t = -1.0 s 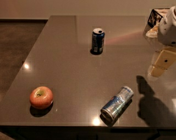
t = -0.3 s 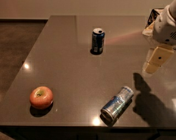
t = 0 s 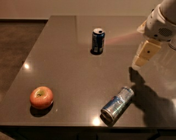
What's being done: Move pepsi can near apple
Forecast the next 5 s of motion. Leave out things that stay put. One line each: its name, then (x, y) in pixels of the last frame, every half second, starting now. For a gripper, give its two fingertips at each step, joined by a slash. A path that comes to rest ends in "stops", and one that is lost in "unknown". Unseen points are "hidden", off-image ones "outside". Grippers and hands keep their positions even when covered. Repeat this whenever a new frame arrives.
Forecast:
blue pepsi can: (98, 41) (98, 41) (98, 41) (98, 41) (98, 41) (98, 41) (97, 41) (95, 42) (92, 43) (82, 52) (72, 61)
robot gripper: (135, 68)/(138, 30) (122, 60)/(131, 29) (111, 54)/(125, 28) (102, 50)/(117, 27) (96, 45)/(111, 26) (93, 44)/(106, 27) (92, 43)/(101, 31) (91, 43)/(96, 34) (88, 45)/(93, 36) (79, 55)/(83, 44) (70, 64)/(74, 53)

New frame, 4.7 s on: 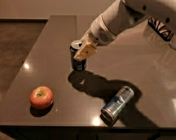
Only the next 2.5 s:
blue pepsi can: (78, 55) (69, 63) (63, 71) (59, 78) (58, 80) (58, 80)
robot gripper: (75, 59)/(80, 48) (67, 67)/(70, 55) (61, 75)/(63, 62) (57, 82)/(59, 69) (56, 84)/(58, 71) (57, 86)/(57, 69)

